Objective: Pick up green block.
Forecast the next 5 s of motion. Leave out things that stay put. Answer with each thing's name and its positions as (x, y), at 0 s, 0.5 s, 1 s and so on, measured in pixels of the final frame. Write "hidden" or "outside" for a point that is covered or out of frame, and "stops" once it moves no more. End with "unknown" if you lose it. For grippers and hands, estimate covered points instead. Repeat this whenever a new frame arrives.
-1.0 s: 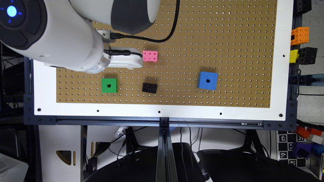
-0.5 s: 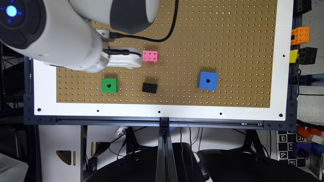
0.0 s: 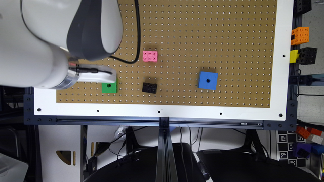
gripper: (94, 79) (95, 80) (101, 81) (101, 82) (103, 81) (108, 82) (109, 89) (110, 89) (110, 89) (106, 89) (100, 89)

